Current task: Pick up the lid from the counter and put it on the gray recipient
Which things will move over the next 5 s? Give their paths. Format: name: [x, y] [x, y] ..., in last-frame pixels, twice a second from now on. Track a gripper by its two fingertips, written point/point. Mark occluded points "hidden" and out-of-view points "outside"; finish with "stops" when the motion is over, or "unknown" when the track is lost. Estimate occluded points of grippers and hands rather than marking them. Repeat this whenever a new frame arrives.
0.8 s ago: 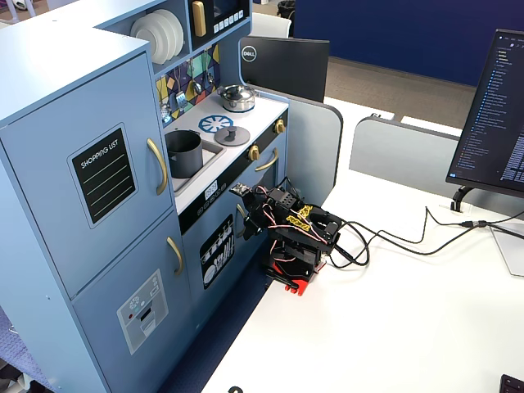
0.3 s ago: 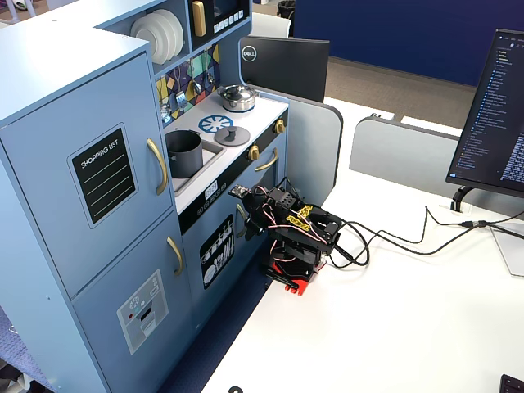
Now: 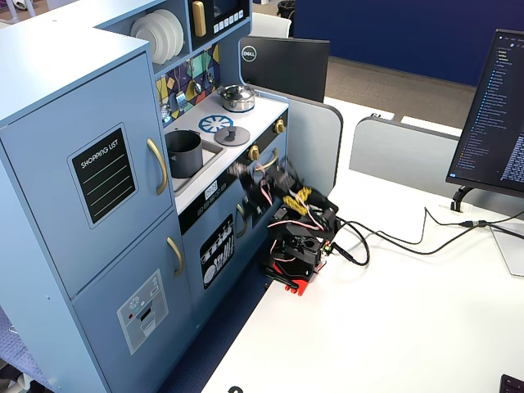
gray round lid: [232, 136] [232, 136] [232, 136] [232, 136] [232, 136] [233, 136] [230, 130] [214, 102] [187, 126] [185, 134] [181, 138]
black robot gripper: [245, 219]/[247, 216] [232, 141]/[236, 138] [228, 129]/[248, 125] [224, 136]/[245, 131] [222, 136]/[241, 130] [225, 135]/[237, 131] [224, 129]/[230, 125] [209, 99]/[216, 97] [182, 122]/[189, 118] [178, 130]/[186, 126] [175, 135]/[182, 130]

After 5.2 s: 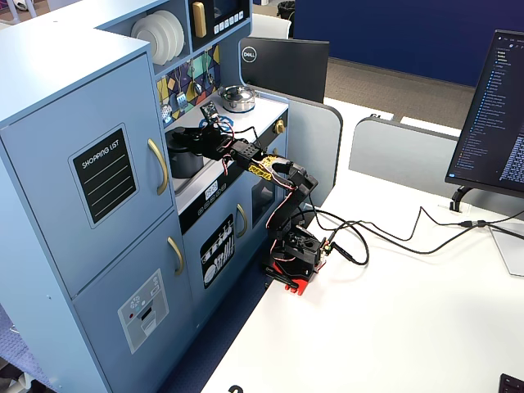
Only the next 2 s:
black robot gripper: [174, 136]/[180, 130] [174, 142]/[187, 133] [200, 180]/[209, 174] [227, 219]/[232, 215] [243, 242]/[246, 240]

